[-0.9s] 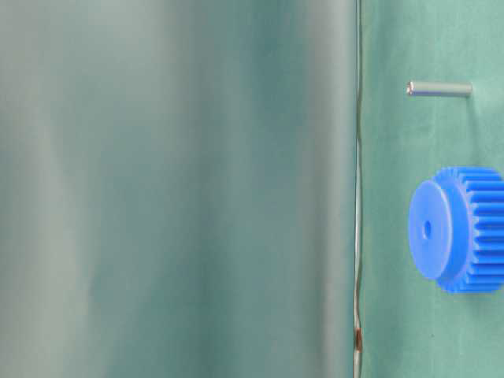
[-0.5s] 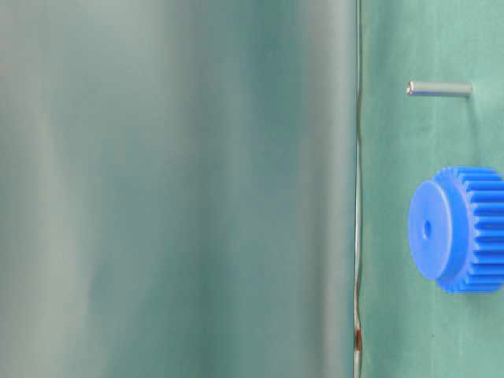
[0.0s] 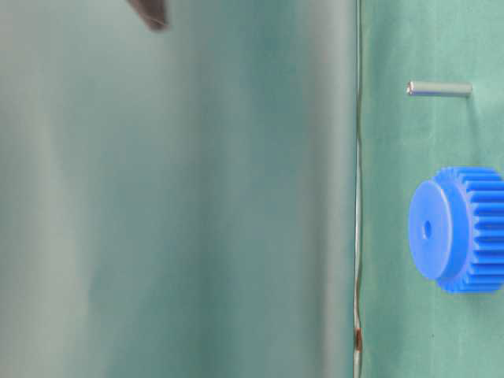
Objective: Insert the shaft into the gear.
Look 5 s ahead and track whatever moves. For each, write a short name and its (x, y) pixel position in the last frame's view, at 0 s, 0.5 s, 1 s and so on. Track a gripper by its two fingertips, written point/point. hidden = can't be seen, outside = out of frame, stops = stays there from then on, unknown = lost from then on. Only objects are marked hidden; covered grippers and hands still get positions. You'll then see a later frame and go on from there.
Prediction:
silver metal shaft: (439, 89) (439, 89) (439, 89) (422, 95) (400, 103) (372, 107) (337, 109) (349, 163) (362, 216) (369, 236) (413, 230)
black robot gripper: (161, 26)/(156, 29) (347, 72)/(319, 84) (411, 86)/(377, 93) (402, 95)/(378, 98) (374, 102)/(362, 103) (343, 107)/(339, 106) (309, 109)/(305, 108) (321, 163)/(318, 162) (333, 218)/(330, 216) (340, 238)/(337, 236) (384, 233)/(380, 231)

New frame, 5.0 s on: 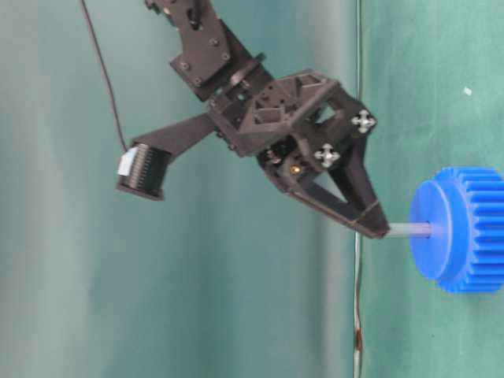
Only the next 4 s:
silver metal shaft: (412, 230) (440, 229) (443, 230) stops
black robot gripper: (383, 233)/(379, 232) (412, 231)/(407, 231) (420, 232)/(401, 230) (429, 233)/(395, 229) (364, 228)/(329, 224) (240, 155)/(222, 159) (194, 27)/(183, 48) (189, 21)/(181, 33) (184, 15)/(179, 19)

